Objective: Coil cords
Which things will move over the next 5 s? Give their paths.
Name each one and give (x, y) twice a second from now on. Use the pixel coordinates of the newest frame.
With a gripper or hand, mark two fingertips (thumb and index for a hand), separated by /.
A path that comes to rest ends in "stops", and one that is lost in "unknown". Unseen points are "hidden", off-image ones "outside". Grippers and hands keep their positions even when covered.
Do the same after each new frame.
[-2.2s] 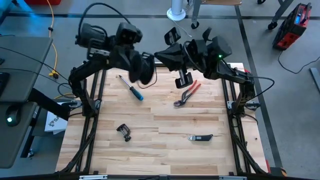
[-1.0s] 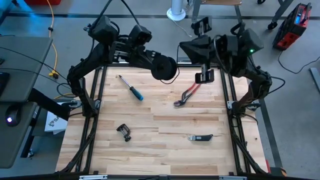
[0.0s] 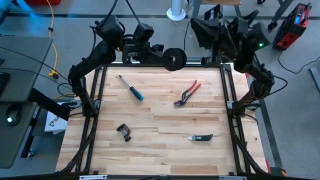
black spool of cord: (174, 60) (175, 67) (175, 72) (159, 76) (142, 79) (134, 76) (131, 62) (128, 41) (130, 23) (137, 30) (143, 38)
robot's left gripper: (167, 61)/(167, 61) (167, 70)/(167, 70) (163, 71)/(163, 71) (149, 87)/(149, 87) (134, 83)/(134, 83) (124, 82)/(124, 82) (121, 70)/(121, 70) (119, 53)/(119, 53) (127, 25)/(127, 25) (135, 25)/(135, 25) (151, 44)/(151, 44)
robot's right gripper: (192, 19)/(192, 19) (179, 22)/(179, 22) (176, 39)/(176, 39) (166, 57)/(166, 57) (156, 51)/(156, 51) (146, 52)/(146, 52) (143, 47)/(143, 47) (141, 49)/(141, 49) (137, 59)/(137, 59) (144, 57)/(144, 57) (159, 51)/(159, 51)

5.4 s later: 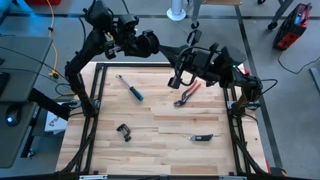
black spool of cord: (149, 44) (149, 57) (147, 71) (146, 83) (148, 90) (151, 95) (155, 94) (159, 103) (162, 120) (162, 123) (159, 123)
hand on the right: outside outside outside outside outside (280, 57)/(276, 59) (220, 37)/(220, 40) outside outside outside outside
robot's left gripper: (147, 56)/(147, 56) (149, 65)/(149, 65) (144, 70)/(144, 70) (143, 90)/(143, 90) (144, 98)/(144, 98) (149, 100)/(149, 100) (149, 100)/(149, 100) (143, 105)/(143, 106) (134, 119)/(134, 119) (130, 124)/(130, 125) (128, 124)/(128, 125)
robot's right gripper: (162, 47)/(162, 47) (166, 41)/(166, 41) (172, 41)/(172, 39) (175, 81)/(178, 73) (157, 93)/(157, 87) (155, 93)/(154, 88) (153, 94)/(153, 93) (159, 97)/(159, 97) (165, 117)/(165, 117) (165, 121)/(165, 121) (162, 122)/(163, 121)

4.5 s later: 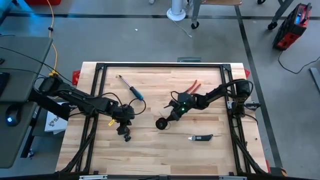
robot's left gripper: (130, 124)/(130, 125) (128, 124)/(128, 125) (124, 123)/(124, 124) (124, 119)/(124, 120) (131, 118)/(131, 118) (131, 120)/(131, 120) stops
robot's right gripper: (165, 121)/(165, 121) (162, 122)/(163, 121) (168, 121)/(170, 119) (175, 107)/(176, 105) (190, 86)/(190, 86) (190, 86)/(190, 86) (196, 107)/(196, 107) (197, 98)/(197, 98) (197, 101)/(197, 101) (201, 98)/(201, 98) (200, 100)/(200, 100)

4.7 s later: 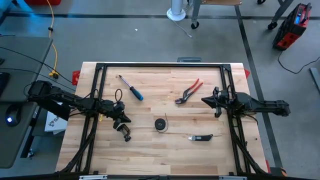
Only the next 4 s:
hand on the left: outside outside outside outside outside (0, 120)/(7, 111) (0, 117)/(11, 106) stops
robot's left gripper: (130, 122)/(130, 122) (128, 118)/(128, 118) (127, 106)/(127, 106) stops

